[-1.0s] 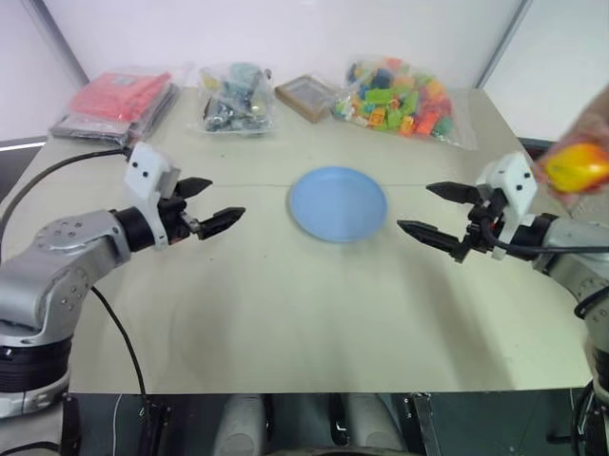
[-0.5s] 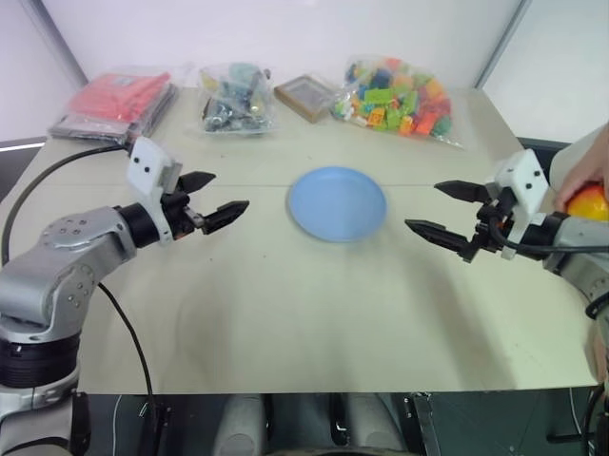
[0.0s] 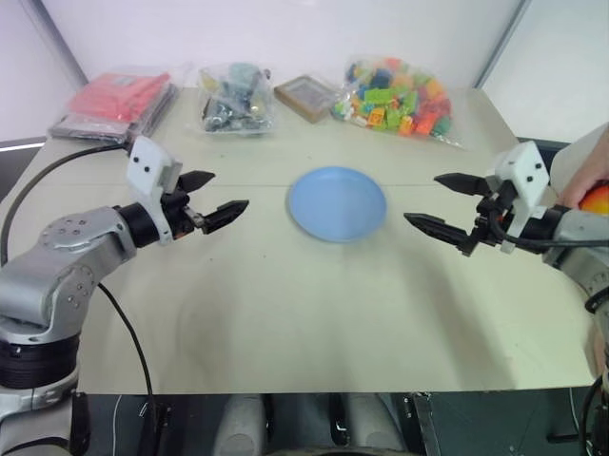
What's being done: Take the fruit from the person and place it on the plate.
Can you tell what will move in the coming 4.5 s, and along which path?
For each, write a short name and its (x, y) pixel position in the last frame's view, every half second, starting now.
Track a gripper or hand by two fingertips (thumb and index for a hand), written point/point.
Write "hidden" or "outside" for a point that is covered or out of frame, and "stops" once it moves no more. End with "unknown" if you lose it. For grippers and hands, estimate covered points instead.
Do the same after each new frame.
yellow-red fruit: (603, 207) (365, 86) (239, 30) (237, 50) (234, 50) (235, 54) (240, 55) (304, 142) (317, 164) (321, 186)
left gripper: (215, 174)/(249, 201) (218, 170)/(252, 198) (211, 143)/(251, 175) (188, 56)/(240, 108) (201, 36)/(251, 91) (220, 23)/(267, 77) (225, 26)/(264, 76) (294, 133)/(323, 152) (308, 147)/(336, 166) (312, 164)/(340, 181)
right gripper: (433, 178)/(403, 215) (434, 177)/(403, 213) (429, 176)/(399, 211) (410, 171)/(382, 206) (400, 170)/(372, 204) (401, 170)/(371, 203) (402, 170)/(372, 203) (426, 185)/(393, 219) (433, 191)/(395, 224) (435, 194)/(394, 226)
human hand: (607, 190)/(561, 209) (381, 77)/(336, 76) (259, 19)/(221, 6) (257, 43)/(221, 23) (253, 44)/(217, 24) (254, 49)/(221, 26) (259, 49)/(226, 24) (402, 124)/(391, 119) (485, 174)/(461, 175) (493, 183)/(475, 180)

